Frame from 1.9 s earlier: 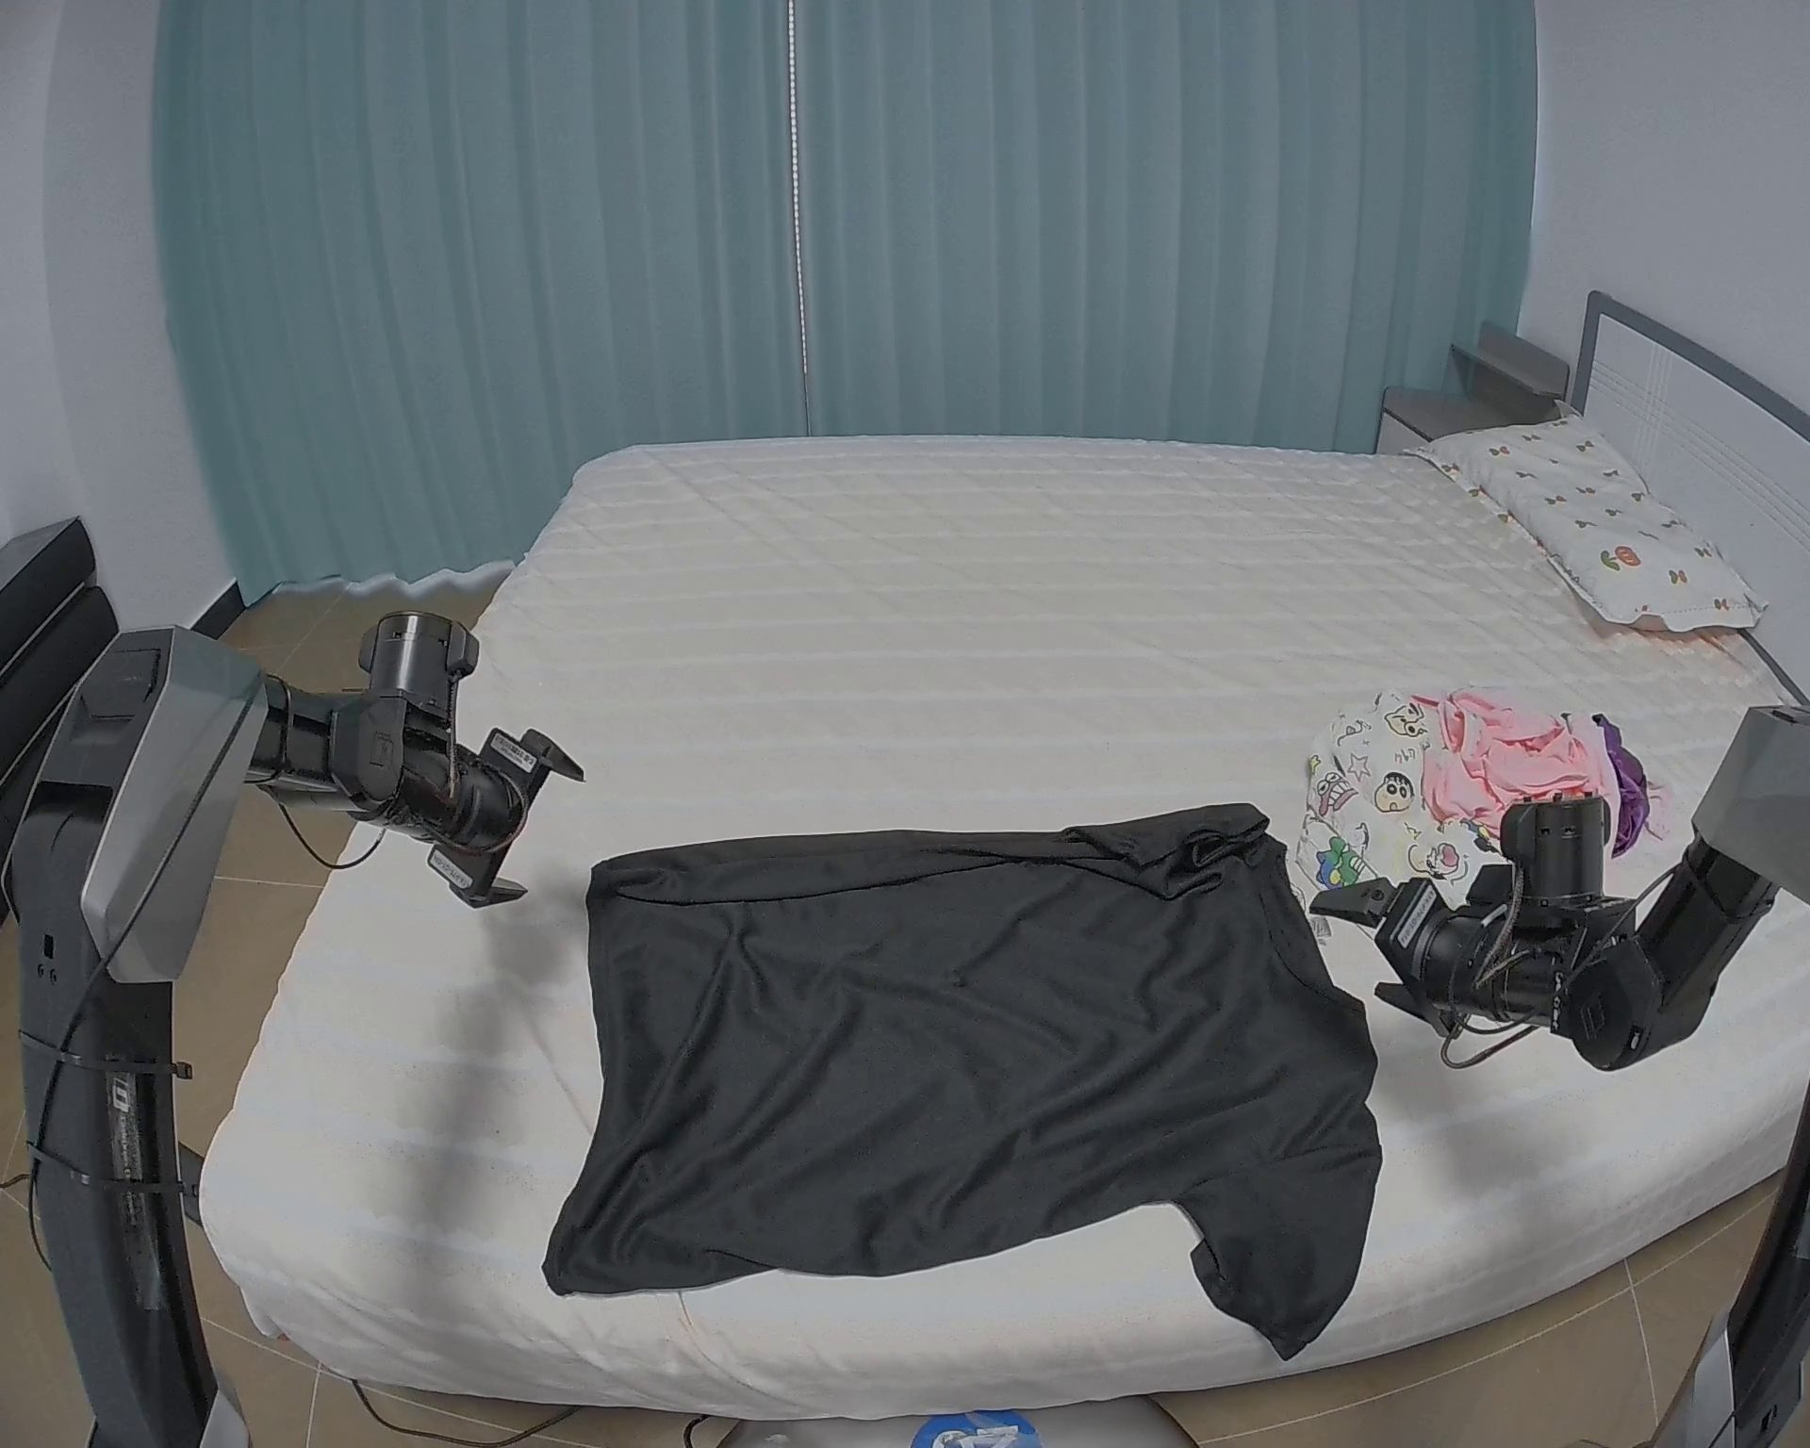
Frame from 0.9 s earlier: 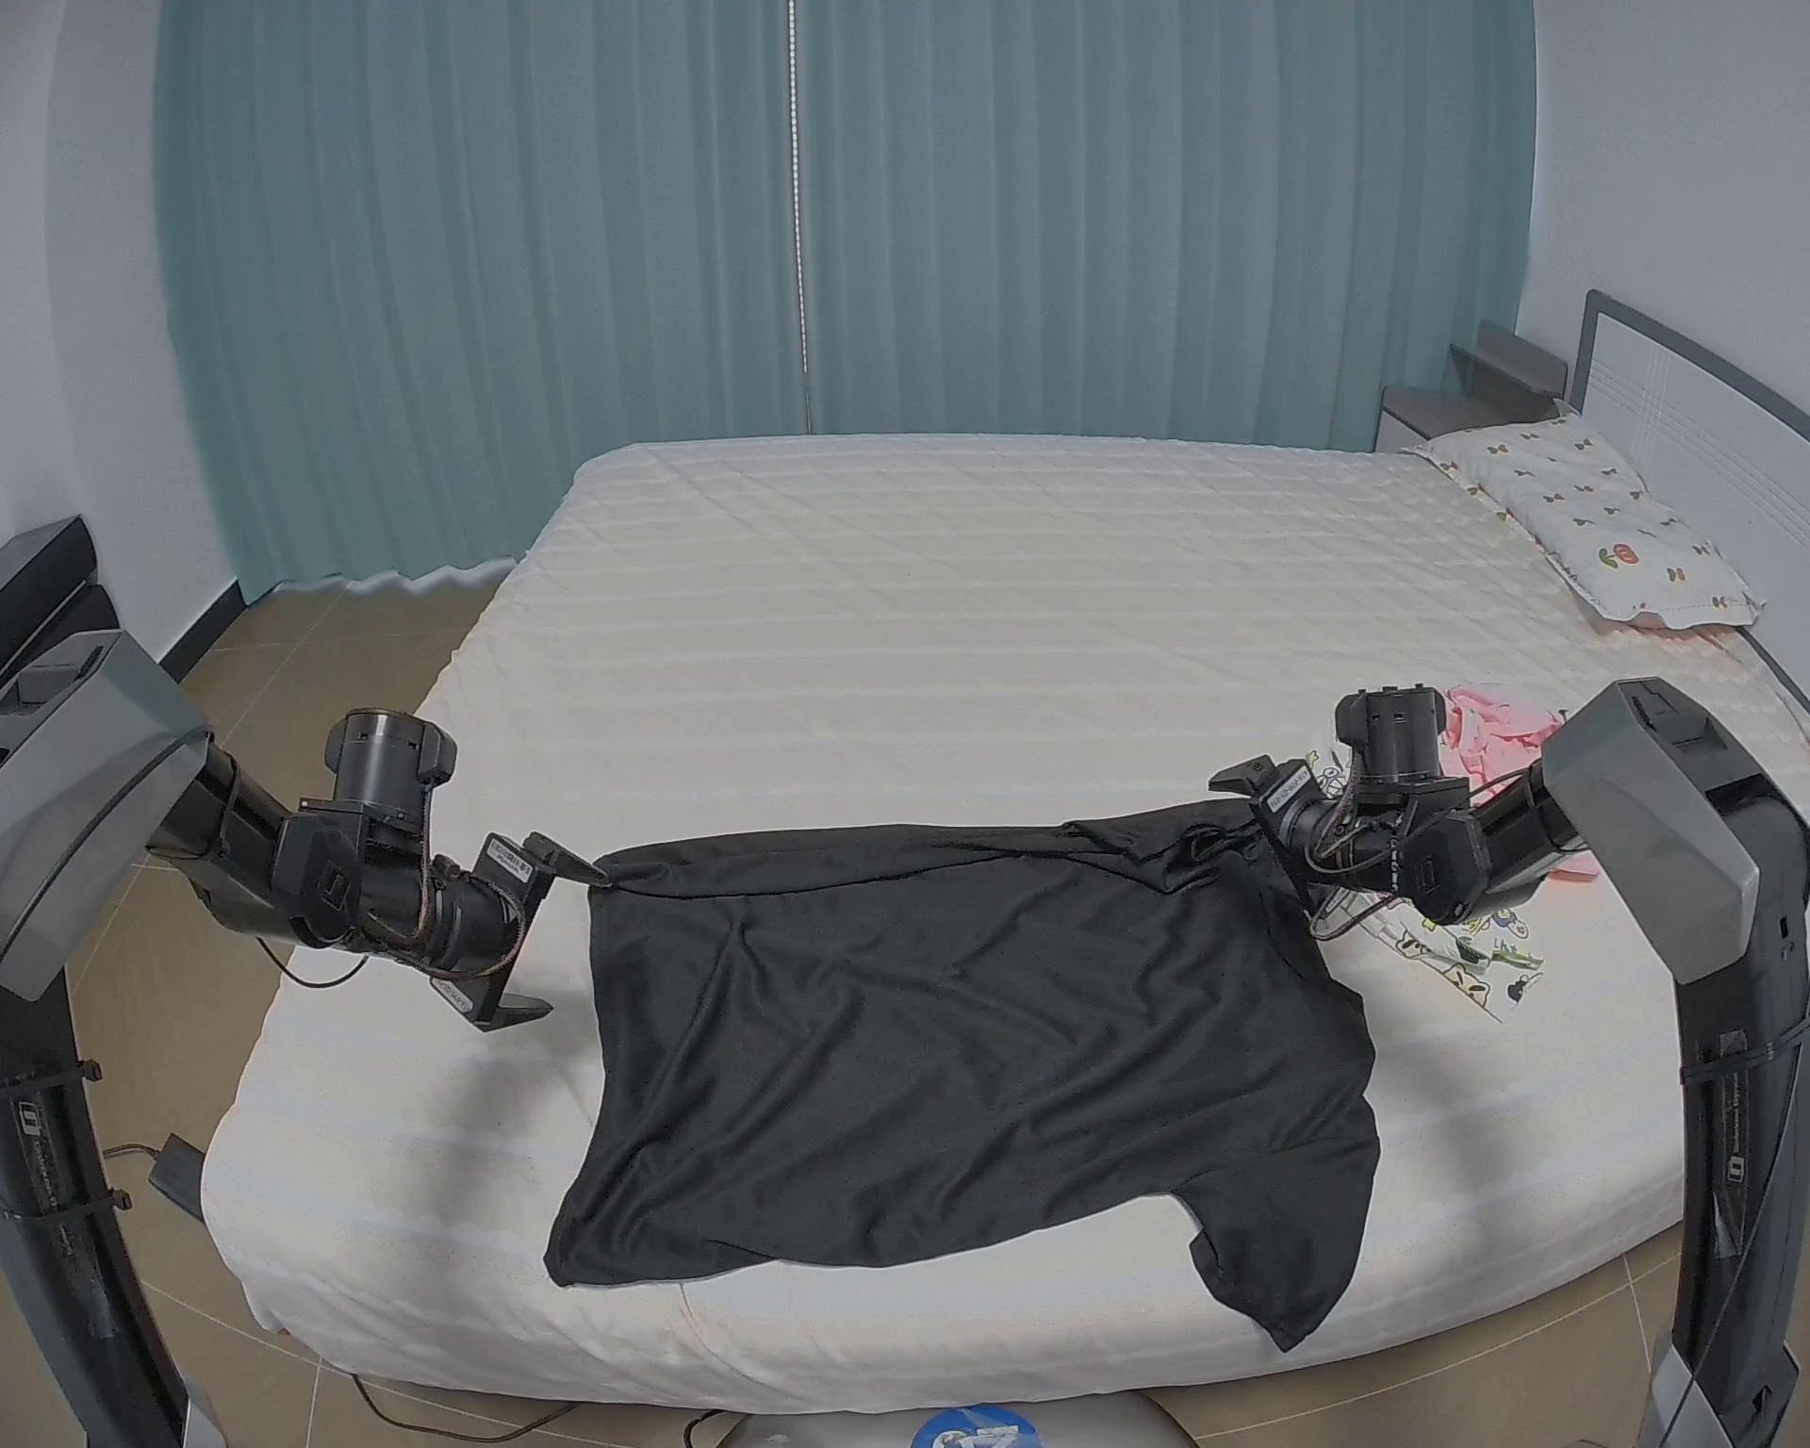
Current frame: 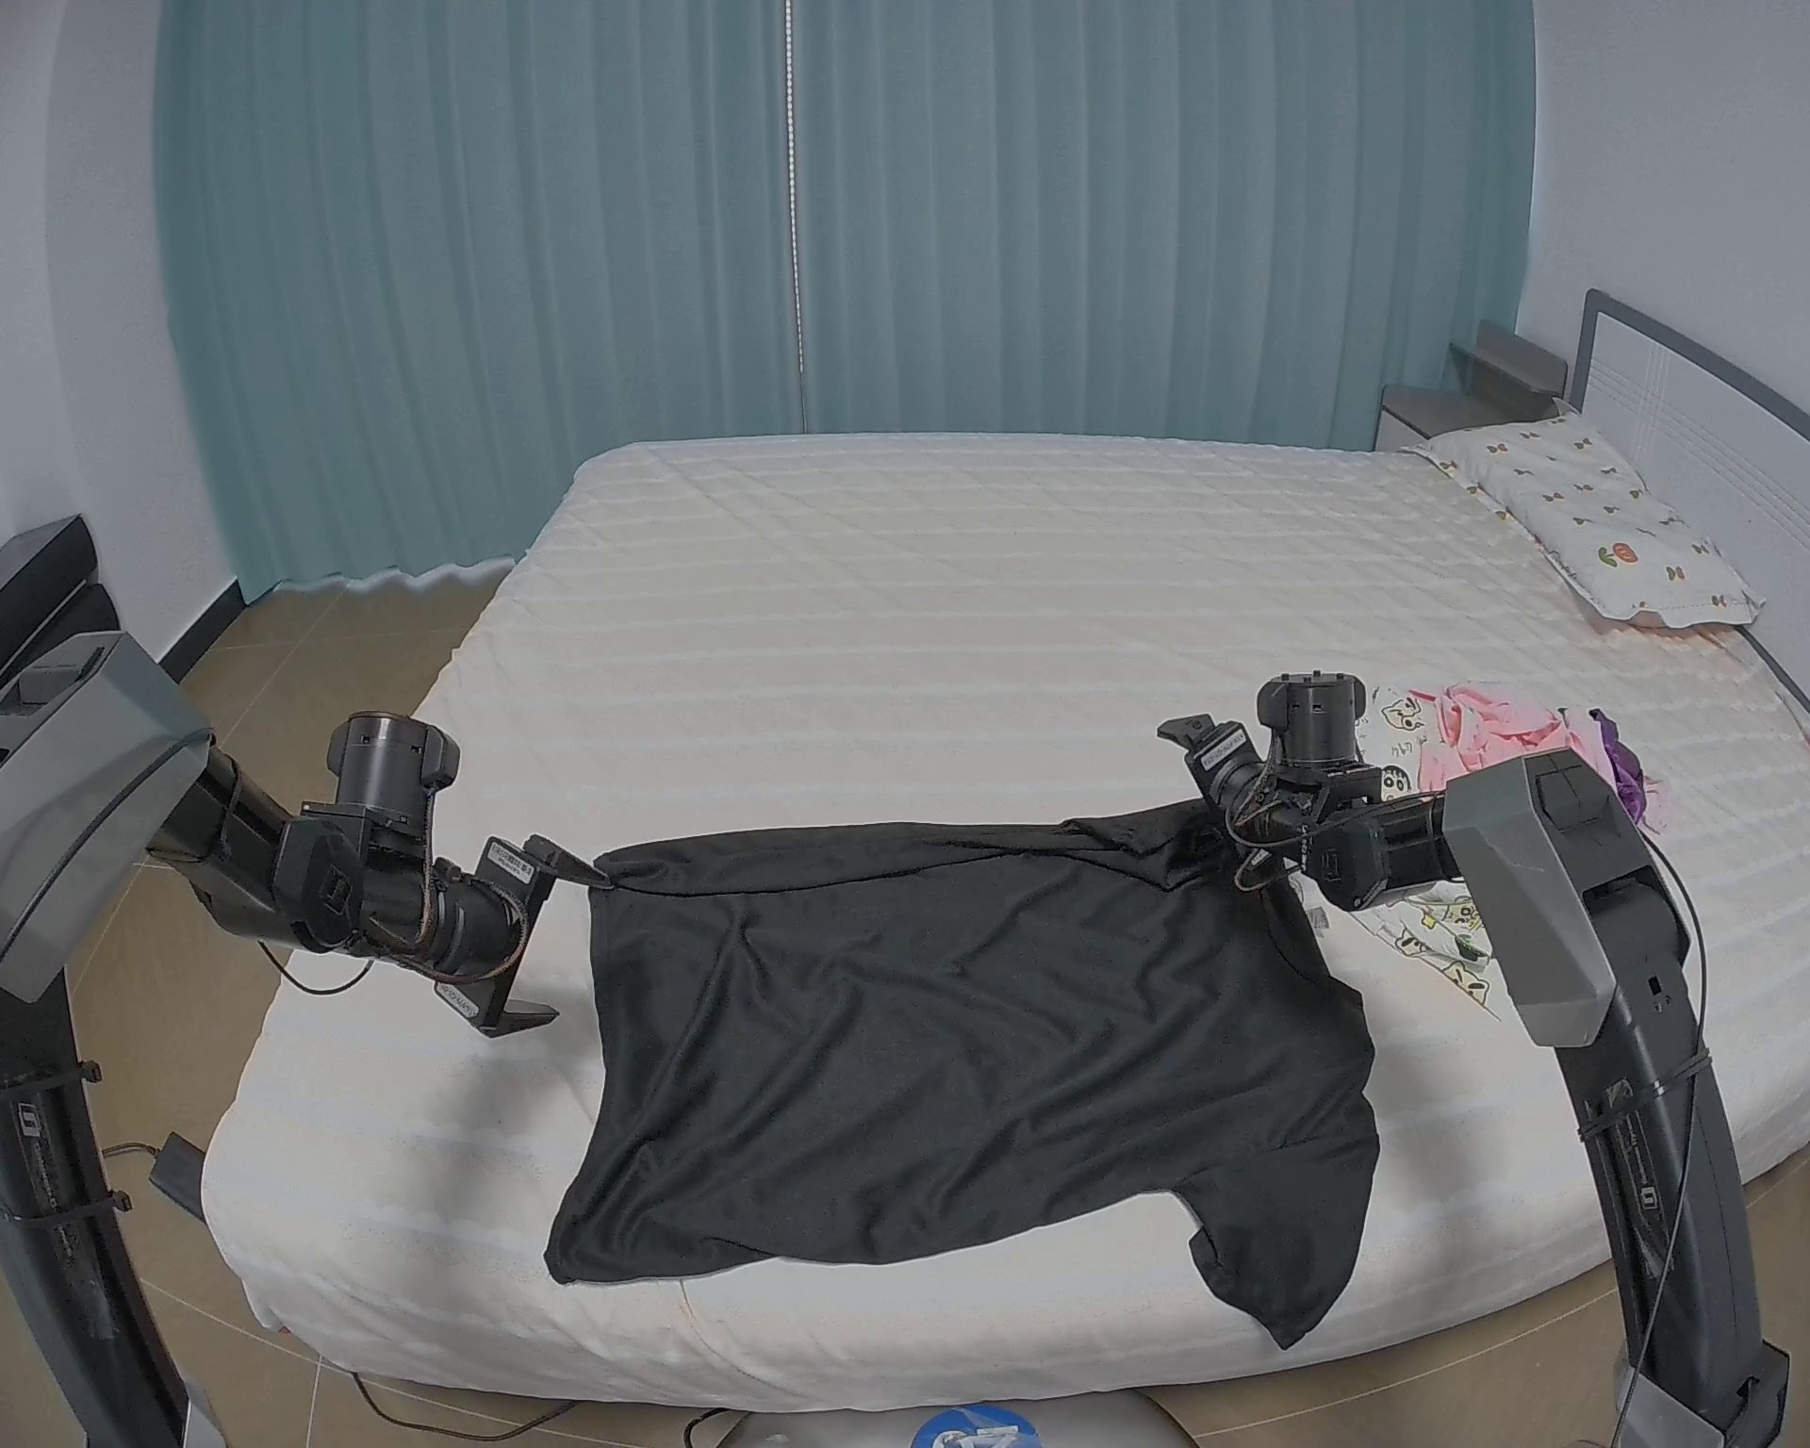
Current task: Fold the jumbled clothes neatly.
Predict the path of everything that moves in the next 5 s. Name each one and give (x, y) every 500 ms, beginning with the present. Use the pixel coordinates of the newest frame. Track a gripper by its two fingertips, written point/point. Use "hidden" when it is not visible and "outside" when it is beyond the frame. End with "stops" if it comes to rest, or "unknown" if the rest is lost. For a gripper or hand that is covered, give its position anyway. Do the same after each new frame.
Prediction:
black T-shirt: (990, 1035) (993, 1026) (992, 1025) (989, 1005) (986, 973) (983, 941) (981, 928) (981, 928) (983, 936) (984, 950) (981, 964)
robot's left gripper: (556, 1007)/(605, 884) (557, 1007)/(605, 884) (555, 1010)/(605, 887) (557, 1046)/(622, 929) (530, 1153)/(634, 1080) (559, 1130)/(665, 1065) (624, 1098)/(630, 1094) (606, 1095)/(612, 1091) (600, 1103)/(606, 1099) (576, 1134)/(582, 1130) (528, 1180)/(618, 1129)
robot's right gripper: (1171, 712)/(1215, 802) (1242, 595)/(1274, 687) (1255, 723)/(1305, 807) (1309, 878)/(1373, 953) (1353, 969)/(1422, 1031) (1346, 995)/(1414, 1053) (1283, 1026)/(1360, 1072) (1261, 1019)/(1331, 1057) (1332, 1058)/(1336, 1060) (1368, 1119)/(1372, 1121) (1333, 1110)/(1400, 1137)

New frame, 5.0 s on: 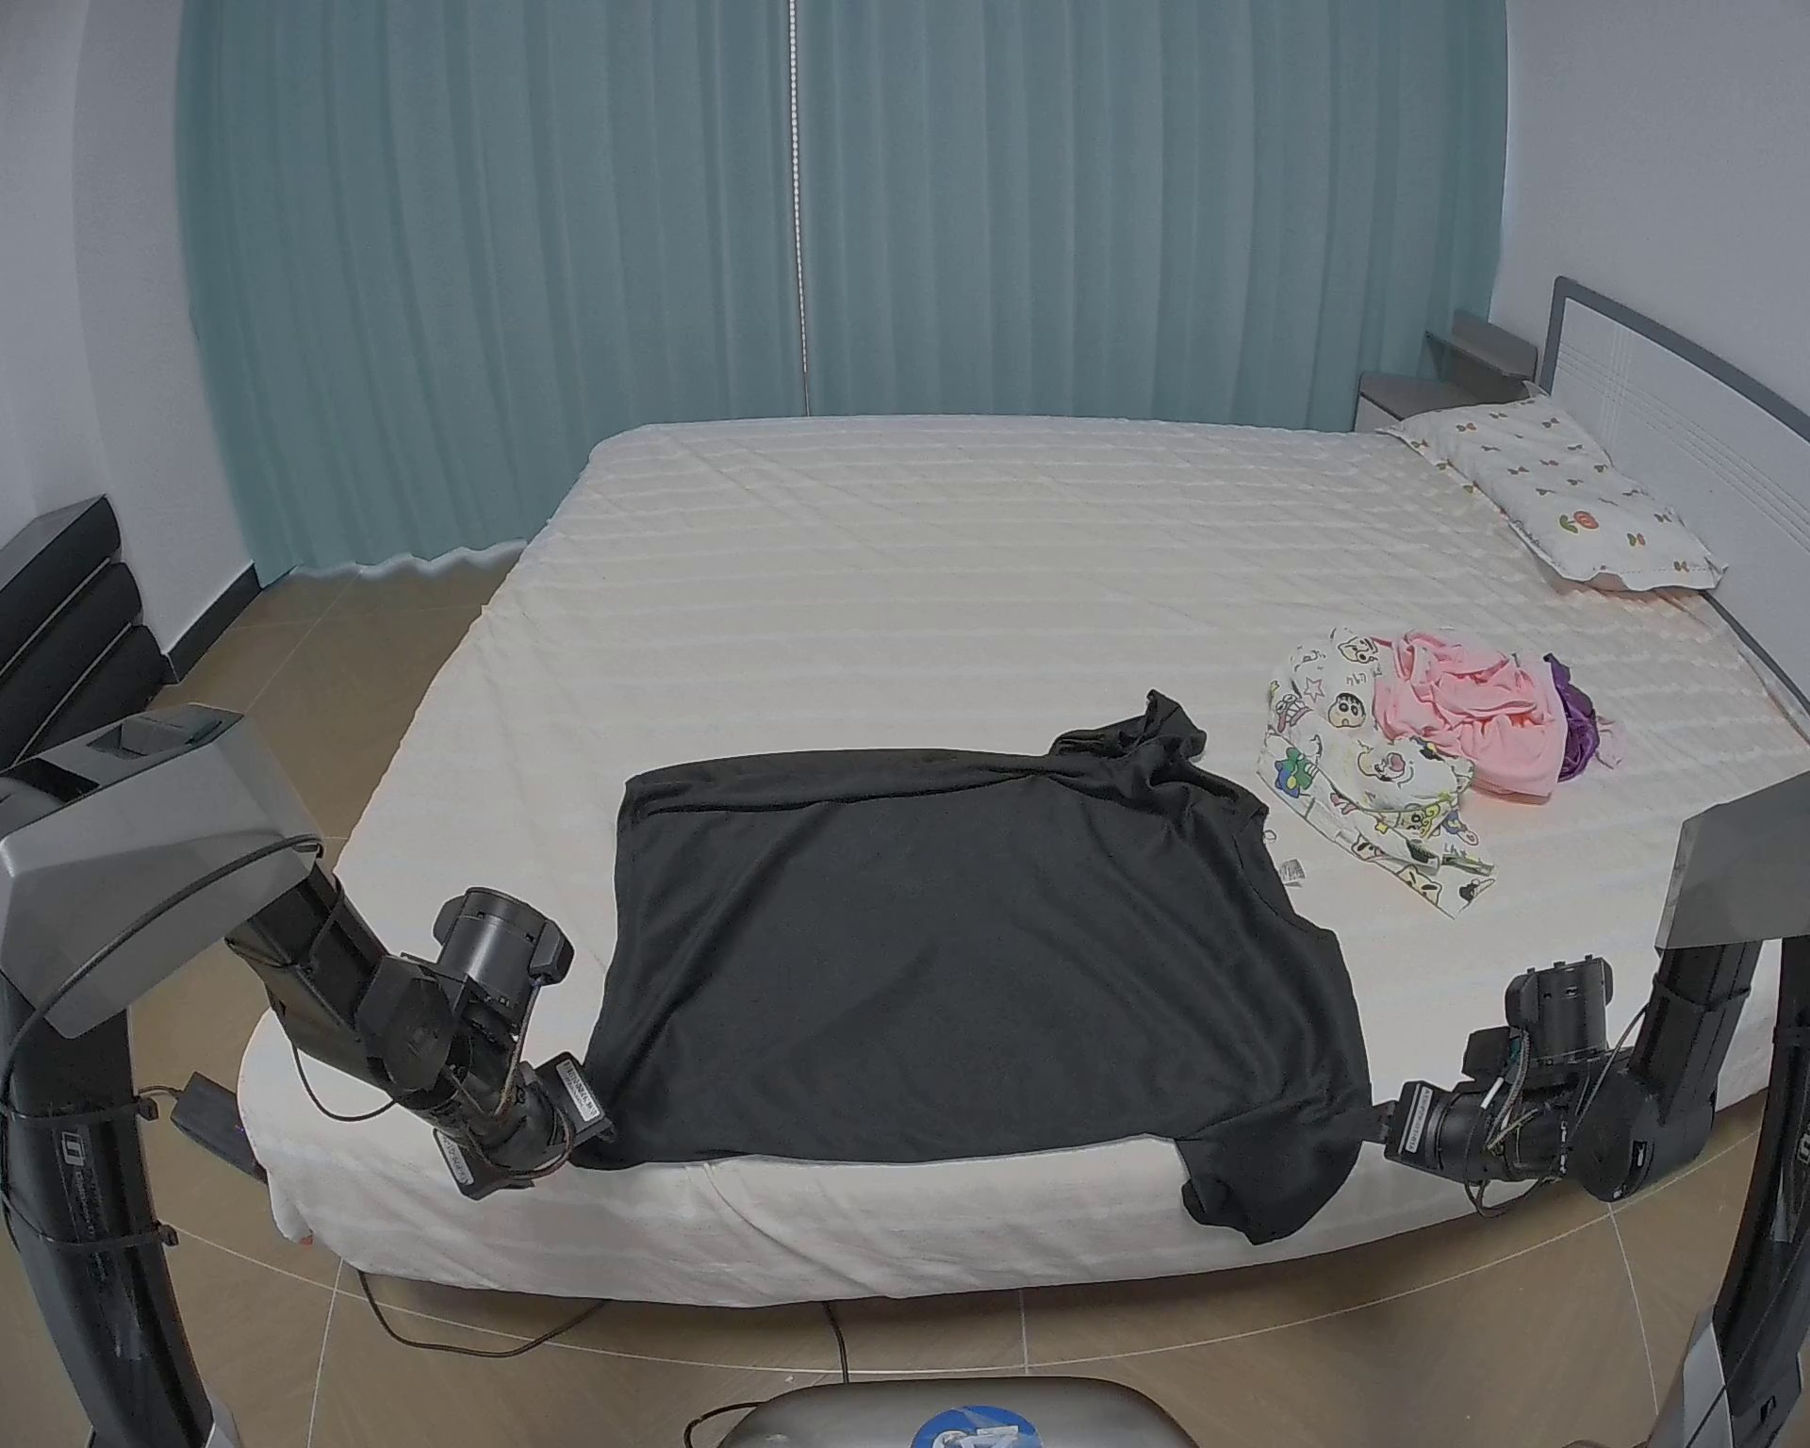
black T-shirt: (981, 964) (981, 964) (967, 964) (894, 962) (857, 970) (857, 1019) (857, 1035) (857, 1035) (857, 1034) (857, 1033) (882, 1033)
robot's left gripper: (528, 1180)/(618, 1129) (528, 1161)/(631, 1087) (547, 1148)/(645, 1062) (552, 1143)/(651, 1058) (555, 1127)/(647, 1032) (548, 1118)/(637, 1023) (545, 1112)/(633, 1016) (544, 1113)/(632, 1017) (544, 1114)/(632, 1018) (540, 1118)/(629, 1024) (515, 1107)/(597, 1007)
robot's right gripper: (1333, 1110)/(1400, 1137) (1373, 940)/(1430, 1008) (1397, 909)/(1442, 991) (1376, 916)/(1424, 995) (1278, 905)/(1335, 978) (1193, 888)/(1256, 955) (1168, 917)/(1204, 953) (1215, 925)/(1219, 929) (1255, 917)/(1259, 920) (1230, 885)/(1301, 946) (1232, 862)/(1302, 930)

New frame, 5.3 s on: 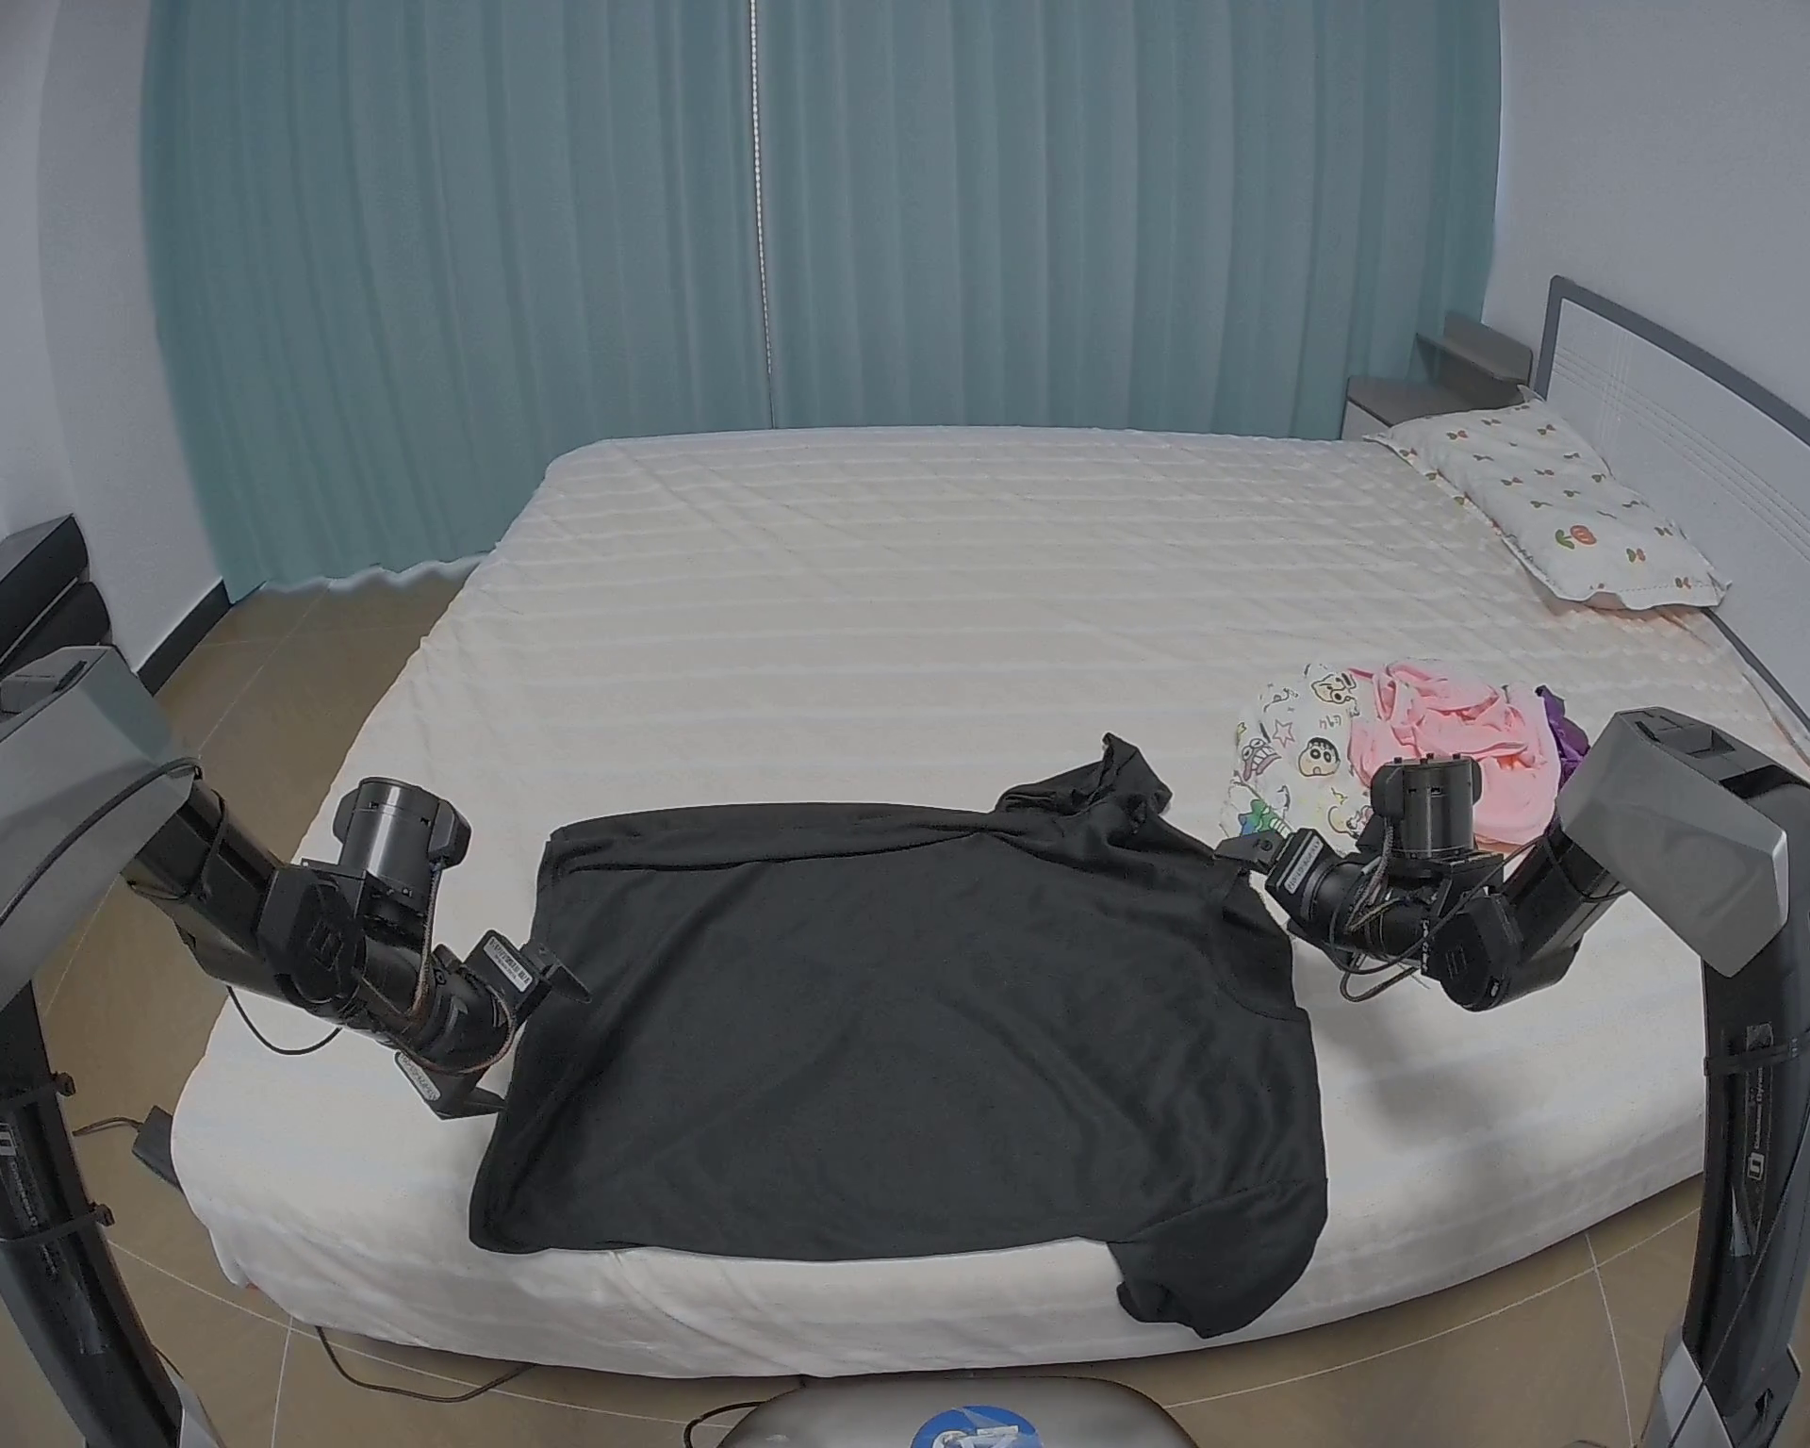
black T-shirt: (919, 1035) (993, 1041) (968, 1067) (944, 1094) (919, 1120) stops
robot's left gripper: (504, 1098)/(584, 996) (507, 1090)/(584, 987) (508, 1094)/(585, 991) (509, 1094)/(587, 991) (512, 1097)/(589, 994) (513, 1100)/(591, 998) (513, 1102)/(591, 999) (514, 1101)/(591, 998) (513, 1101)/(591, 998) (512, 1094)/(590, 991) (499, 1004)/(572, 897)
robot's right gripper: (1222, 840)/(1290, 913) (1210, 782)/(1263, 872) (1175, 758)/(1231, 848) (1099, 753)/(1159, 840) (1040, 771)/(1106, 854) (1041, 793)/(1108, 871) (1072, 824)/(1082, 836) (1082, 729)/(1086, 733) (1043, 695)/(1112, 762) (1144, 727)/(1214, 793) (1147, 789)/(1208, 839)

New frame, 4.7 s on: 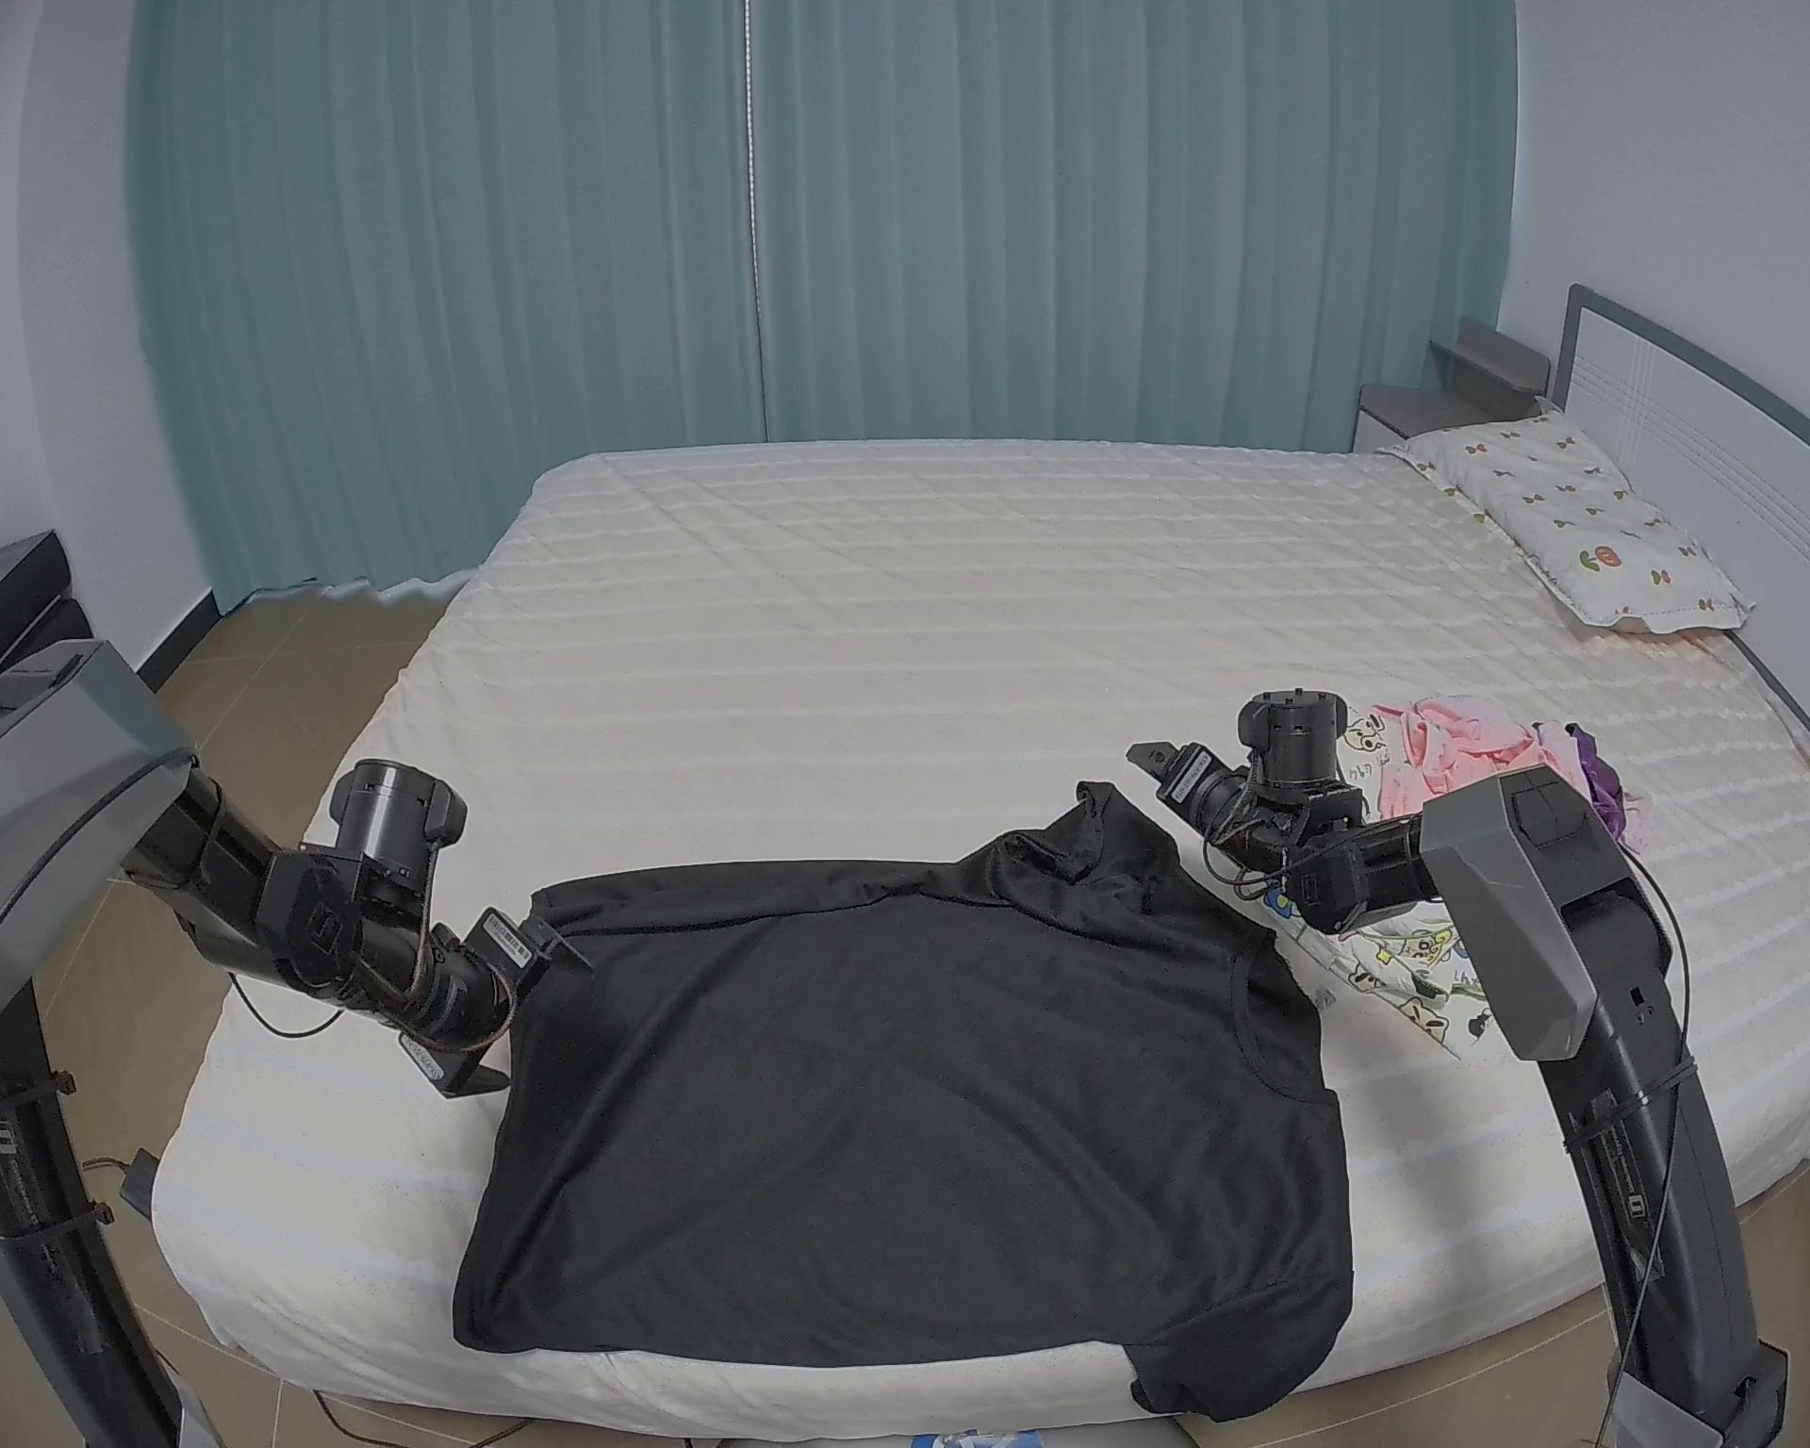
robot's left gripper: (508, 1065)/(584, 960) (494, 967)/(565, 860) (491, 960)/(562, 866) (480, 957)/(551, 866) (486, 951)/(557, 864) (499, 935)/(572, 852) (551, 915)/(568, 898) (520, 883)/(524, 878) (518, 847)/(522, 843) (509, 857)/(535, 826) (482, 905)/(552, 821)
robot's right gripper: (1148, 752)/(1219, 815) (1168, 820)/(1179, 829) (1184, 804)/(1188, 807) (1138, 789)/(1215, 848) (1176, 829)/(1180, 833) (1201, 799)/(1206, 802) (1205, 806)/(1209, 810) (1207, 783)/(1212, 786) (1214, 773)/(1218, 777) (1185, 753)/(1241, 800) (1193, 772)/(1269, 834)

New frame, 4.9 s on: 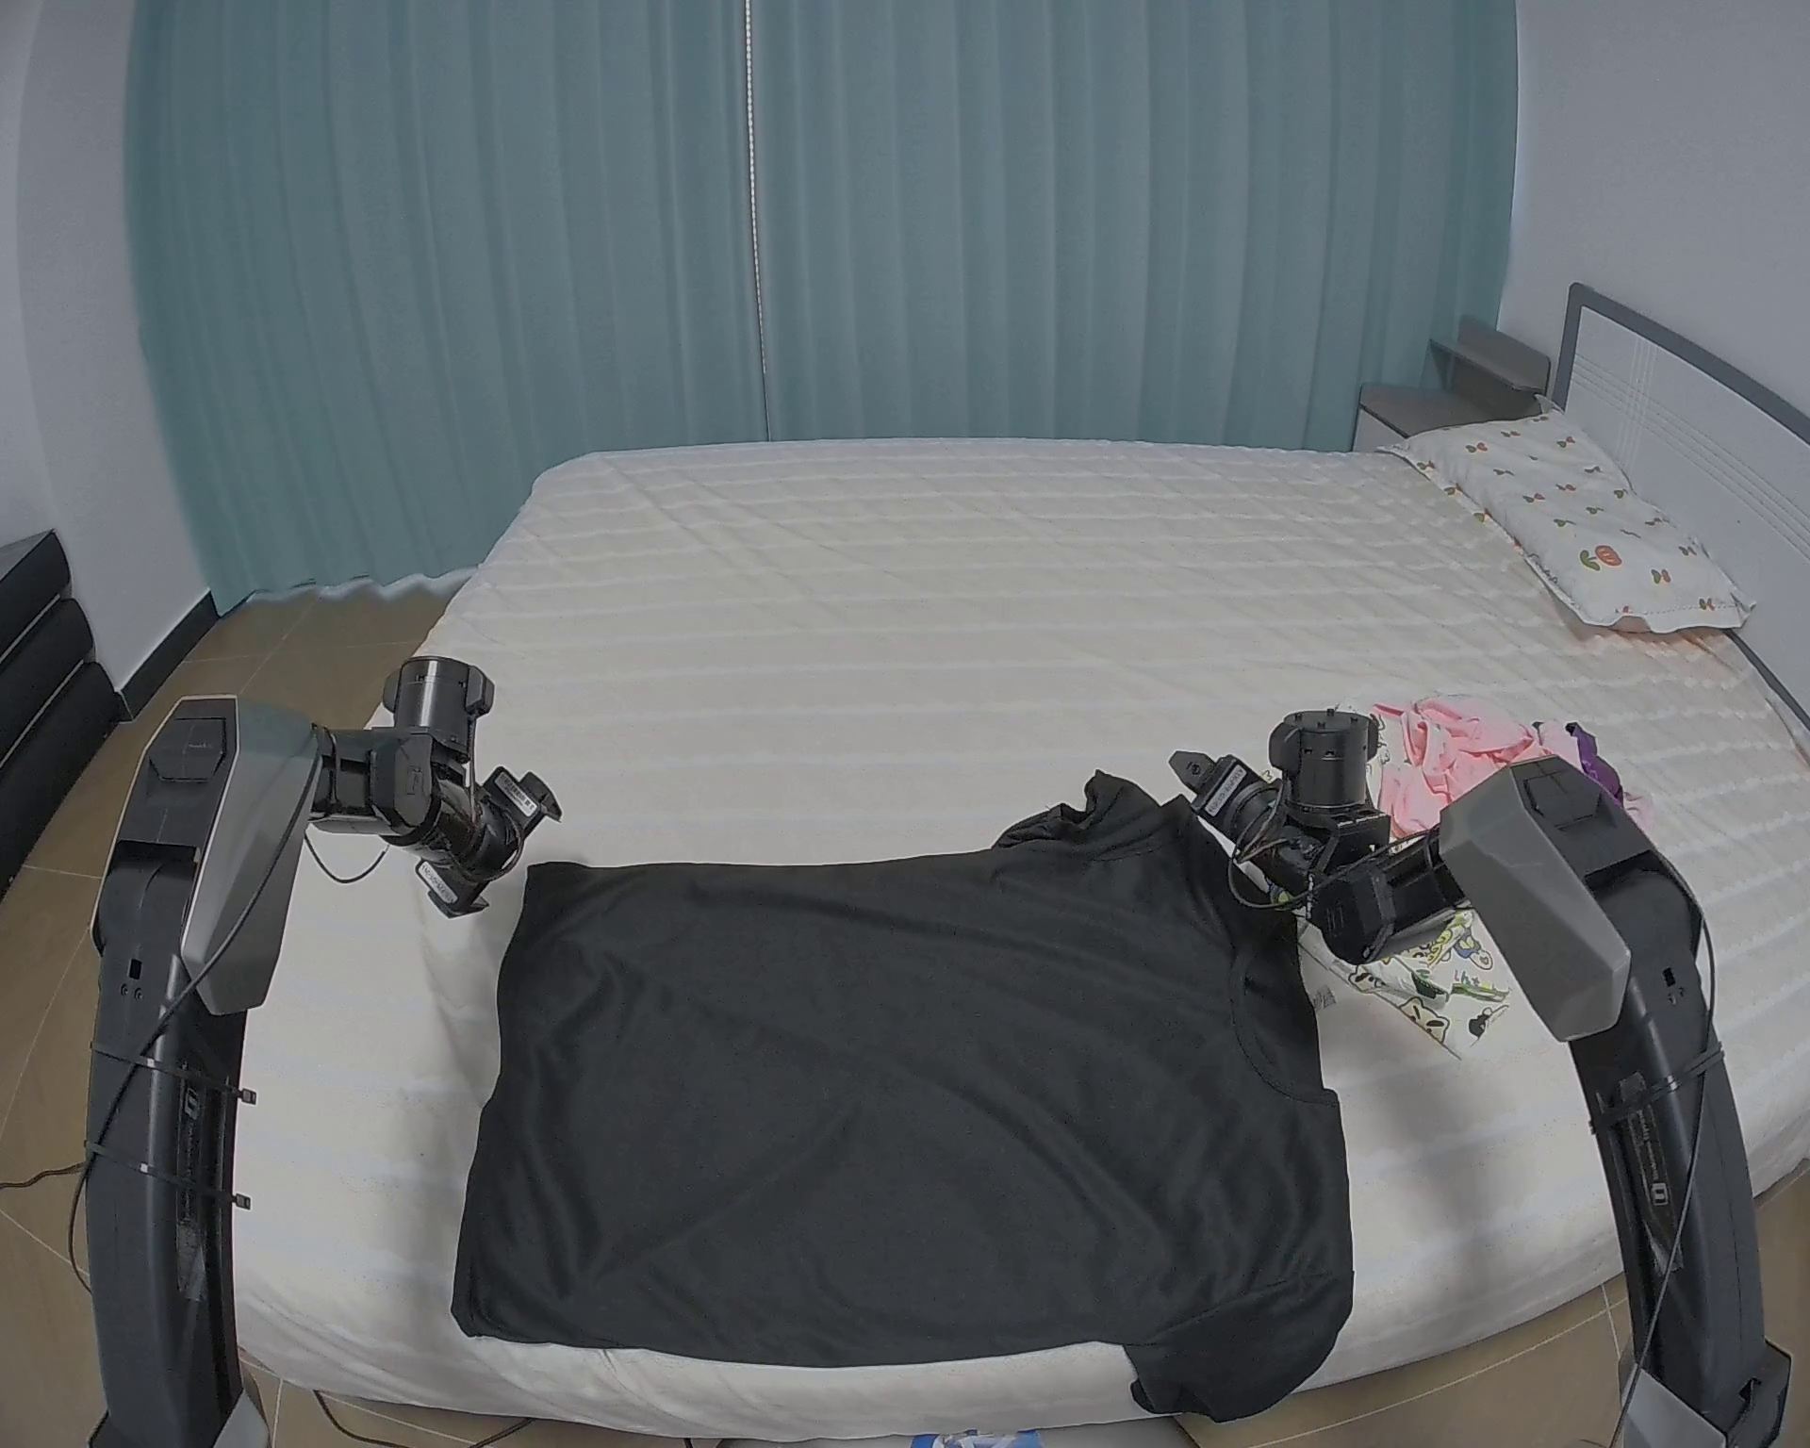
black T-shirt: (919, 1103) (919, 1103) (928, 1027) (928, 994) (928, 967) (928, 967) (928, 967) (928, 967) (928, 959) (926, 948) (923, 943)
robot's left gripper: (484, 900)/(554, 818) (473, 964)/(543, 872) (467, 1118)/(539, 1023) (459, 1165)/(546, 1093) (490, 1158)/(584, 1097) (535, 1121)/(540, 1117) (526, 1077)/(530, 1072) (518, 1079)/(522, 1074) (503, 1068)/(507, 1063) stops
robot's right gripper: (1185, 758)/(1260, 819) (1228, 823)/(1308, 888) (1283, 926)/(1359, 992) (1297, 1000)/(1364, 1066) (1295, 1015)/(1362, 1080) (1294, 1007)/(1360, 1072) (1271, 1019)/(1347, 1071) (1245, 1010)/(1324, 1059) (1298, 984)/(1303, 987) (1279, 897)/(1284, 900) (1220, 857)/(1301, 894)

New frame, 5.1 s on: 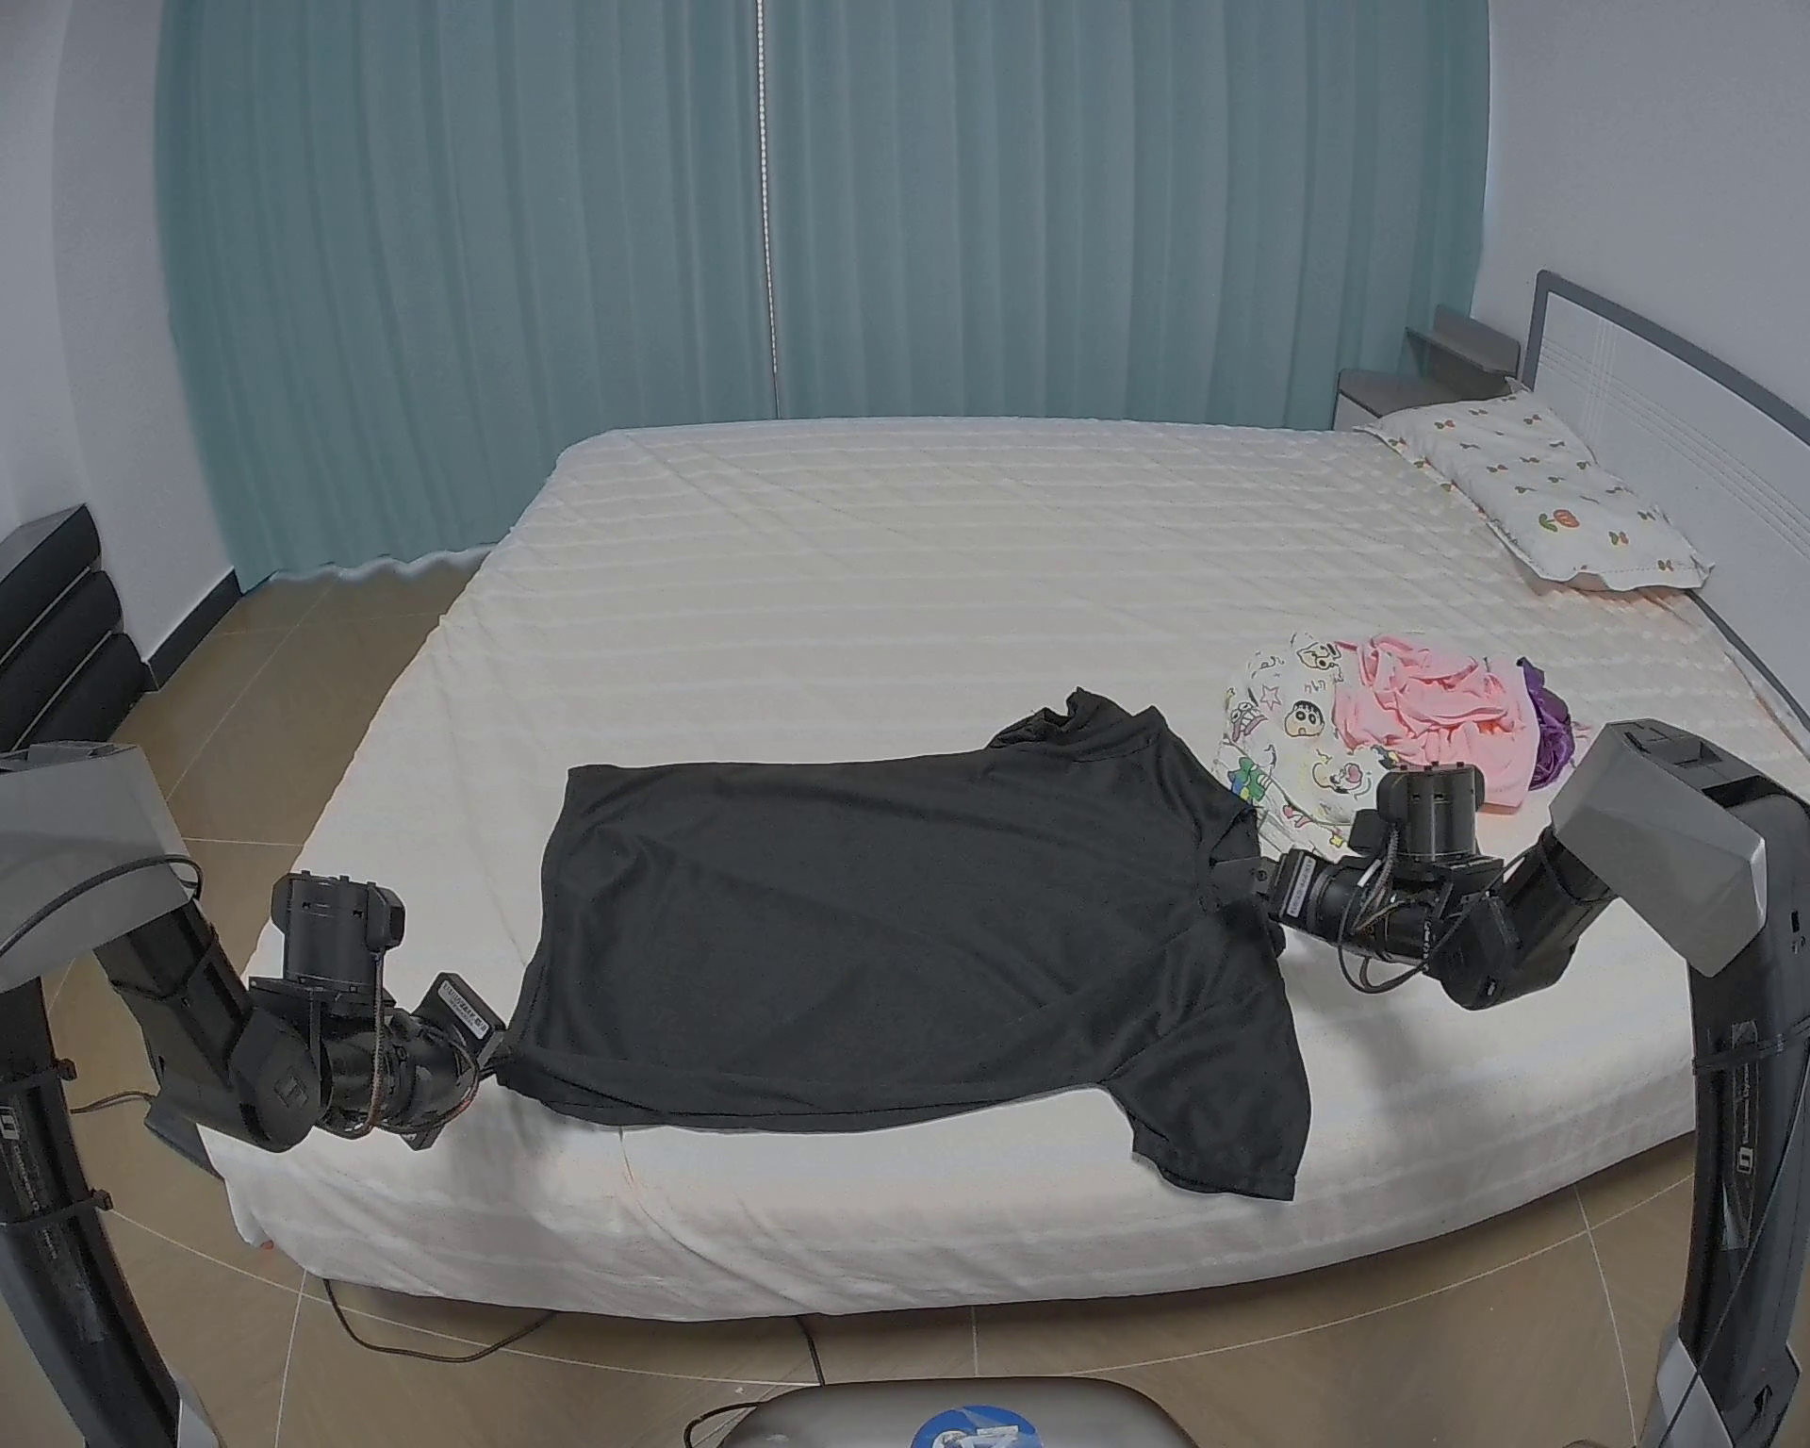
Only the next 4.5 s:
black T-shirt: (922, 942) (922, 942) (922, 942) (922, 942) (923, 942) (929, 949) (936, 970) (942, 993) (942, 1015) (945, 1000)
robot's left gripper: (504, 1058)/(508, 1053) (507, 1061)/(510, 1056) (504, 1056)/(507, 1050) (504, 1057)/(508, 1051) (504, 1057)/(507, 1052) (497, 1072)/(501, 1066) (497, 1149)/(502, 1145) (494, 1207)/(500, 1204) (495, 1275)/(502, 1273) (503, 1184)/(509, 1181)
robot's right gripper: (1240, 870)/(1320, 909) (1273, 1034)/(1355, 1074) (1235, 1134)/(1327, 1149) (1218, 1147)/(1312, 1157) (1273, 1140)/(1278, 1141) (1331, 1167)/(1336, 1168) (1361, 1210)/(1365, 1211) (1399, 1226)/(1404, 1227) (1421, 1225)/(1426, 1225) (1413, 1098)/(1418, 1099)

